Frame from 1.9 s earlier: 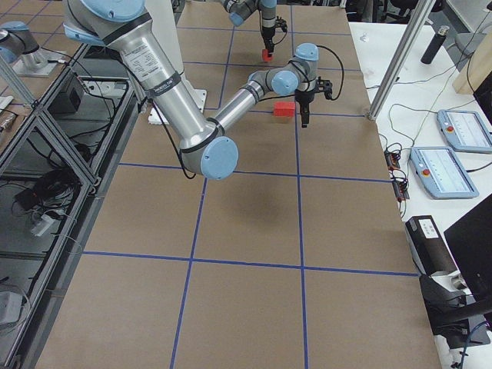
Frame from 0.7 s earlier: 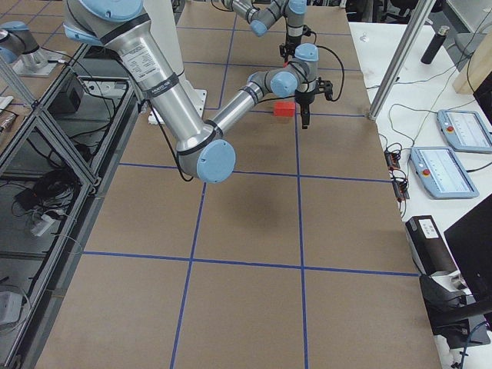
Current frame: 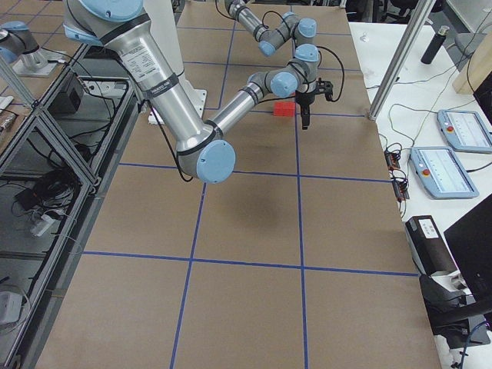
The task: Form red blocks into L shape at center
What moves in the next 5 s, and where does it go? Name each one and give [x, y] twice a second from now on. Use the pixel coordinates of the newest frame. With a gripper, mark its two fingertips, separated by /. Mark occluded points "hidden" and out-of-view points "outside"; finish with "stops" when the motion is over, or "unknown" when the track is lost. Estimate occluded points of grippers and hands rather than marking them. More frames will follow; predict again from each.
robot's left gripper: [292, 87]/[301, 89] [294, 92]/[304, 93] [288, 97]/[298, 98] [284, 99]/[294, 101] stops

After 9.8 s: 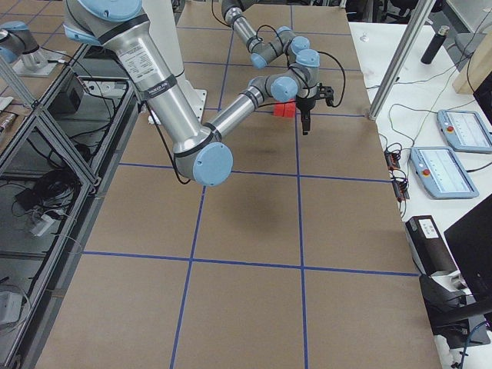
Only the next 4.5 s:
robot's left gripper: [281, 98]/[297, 101] [283, 95]/[300, 97] [280, 72]/[296, 77] [277, 45]/[288, 53] [281, 25]/[286, 35] [285, 2]/[285, 10] outside outside outside outside
robot's right gripper: [303, 120]/[305, 134] [304, 119]/[306, 134] [308, 118]/[310, 133] [312, 131]/[315, 145] [316, 145]/[319, 162] [320, 178]/[324, 199] [305, 214]/[308, 239] [296, 231]/[298, 258] [299, 233]/[300, 261] [293, 241]/[291, 270]

